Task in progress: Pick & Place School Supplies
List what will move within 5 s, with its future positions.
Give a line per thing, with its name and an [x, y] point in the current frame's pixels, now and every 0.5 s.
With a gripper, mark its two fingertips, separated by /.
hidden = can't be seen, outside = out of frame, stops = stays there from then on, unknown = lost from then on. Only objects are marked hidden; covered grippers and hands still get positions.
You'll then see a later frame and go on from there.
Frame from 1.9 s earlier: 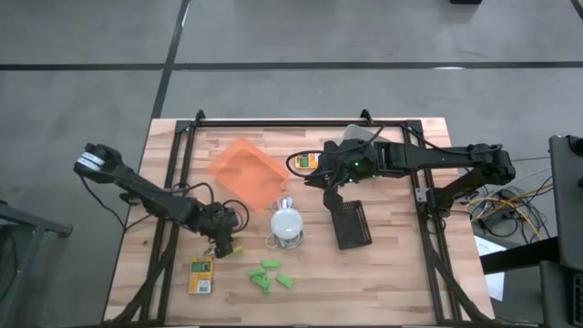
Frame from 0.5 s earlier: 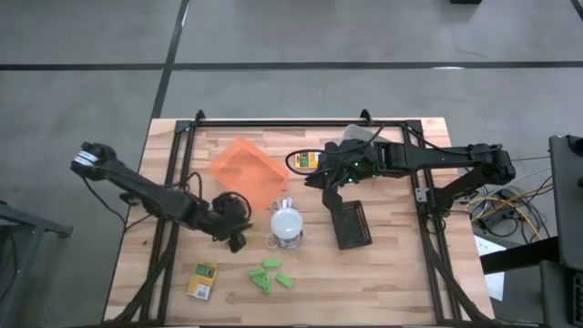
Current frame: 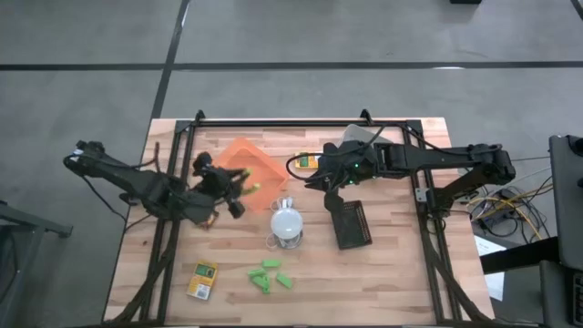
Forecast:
green-handled pliers: [240, 185] [254, 174] [258, 169] [259, 169] [261, 169] [266, 164] [276, 158] [286, 158] [286, 157] [289, 160] [291, 161]
robot's left gripper: [247, 169]/[249, 172] [258, 160]/[261, 163] [262, 155]/[265, 158] [262, 154]/[265, 158] [268, 157]/[270, 160] [275, 150]/[276, 154] [287, 143]/[288, 147] [297, 145]/[298, 149] stops
robot's right gripper: [305, 186]/[305, 183] [305, 180]/[305, 177] [305, 176]/[305, 173] [301, 176]/[302, 169] [300, 179]/[302, 164] [294, 175]/[295, 160] [293, 173]/[294, 157] [293, 174]/[294, 158] [295, 179]/[295, 165] [295, 175]/[294, 171] [295, 175]/[294, 171]

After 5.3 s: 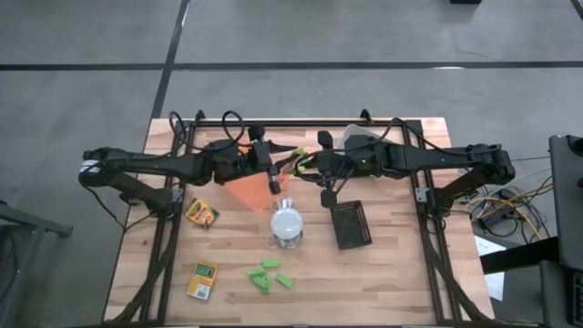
green-handled pliers: [291, 161] [293, 161] [306, 159] [328, 154] [354, 156] [361, 156] stops
robot's left gripper: [297, 146]/[299, 153] [295, 141]/[299, 153] [275, 121]/[282, 132] [263, 133]/[270, 143] [258, 141]/[265, 150] [256, 151]/[263, 158] stops
robot's right gripper: [295, 175]/[295, 171] [295, 175]/[295, 172] [300, 168]/[301, 164] [321, 148]/[322, 145] [347, 135]/[349, 133] [358, 138]/[360, 137] [352, 157]/[354, 156] stops

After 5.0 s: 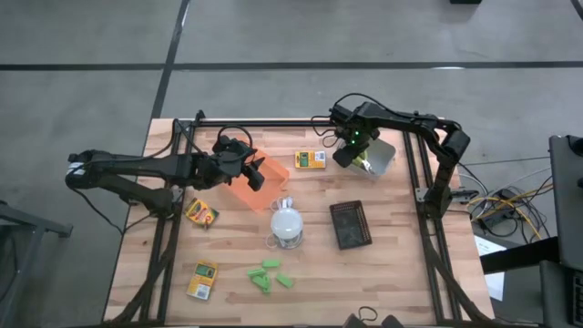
robot's left gripper: [257, 150]/[264, 157] [257, 150]/[264, 157] [257, 150]/[264, 157] [257, 150]/[264, 157] [257, 150]/[264, 157] [257, 150]/[264, 157] [262, 163]/[268, 171] [269, 181]/[272, 192] [261, 180]/[263, 193] [254, 210]/[249, 223] [260, 204]/[257, 216]
robot's right gripper: [351, 158]/[353, 156] [349, 159]/[354, 154] [348, 158]/[353, 153] [348, 156]/[352, 151] [347, 141]/[351, 138] [332, 142]/[335, 138] [321, 153]/[324, 144] [319, 163]/[322, 151] [314, 189]/[316, 178] [318, 222]/[320, 211] [323, 234]/[324, 223]

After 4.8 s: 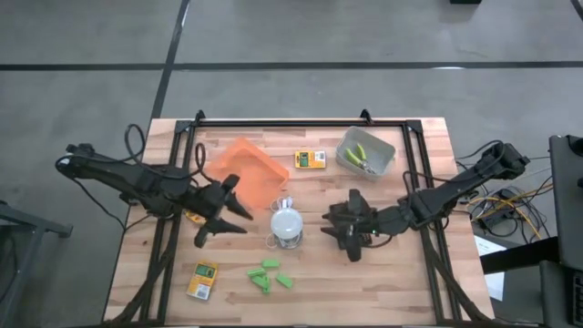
robot's left gripper: [254, 218]/[249, 230] [263, 205]/[261, 217] stops
robot's right gripper: [321, 229]/[322, 218] [328, 247]/[329, 235] [307, 268]/[308, 256] [286, 280]/[288, 268] [290, 269]/[294, 259] [289, 266]/[295, 251] [294, 259]/[301, 243] [316, 263]/[324, 247] [316, 269]/[319, 251] [297, 280]/[301, 263] [286, 281]/[292, 265]

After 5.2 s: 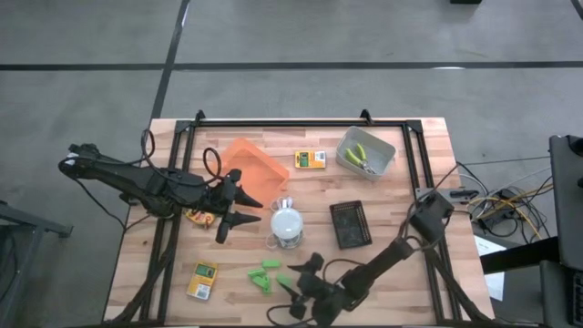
green eraser: [284, 281] [284, 281] [284, 281] [284, 281] [284, 281] [284, 281] [284, 280] [284, 279] [284, 270] [295, 255] [323, 241]
robot's right gripper: [280, 283]/[287, 268] [278, 291]/[284, 275] [280, 289]/[286, 274] [282, 286]/[287, 272] [283, 286]/[287, 273] [284, 287]/[288, 274] [285, 284]/[288, 276] [284, 282]/[285, 277] [280, 272]/[282, 267] [290, 257]/[292, 251] [332, 239]/[335, 234]

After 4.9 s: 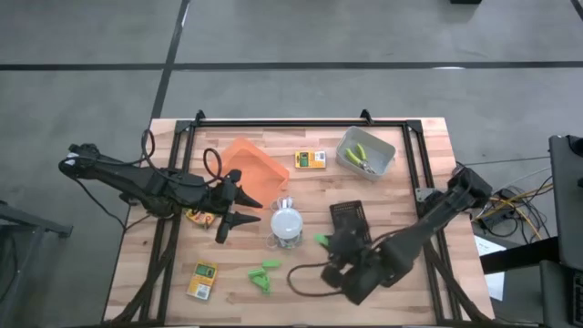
green eraser: [323, 241] hidden hidden hidden hidden hidden hidden hidden hidden [351, 232] [351, 232]
robot's right gripper: [321, 243]/[324, 238] [354, 232]/[358, 229] [354, 226]/[359, 223] [350, 228]/[354, 226] [347, 230]/[352, 229] [346, 233]/[352, 231] [342, 225]/[349, 223] [331, 220]/[335, 211] [306, 257]/[307, 246] [282, 269]/[284, 258] [273, 270]/[275, 259]

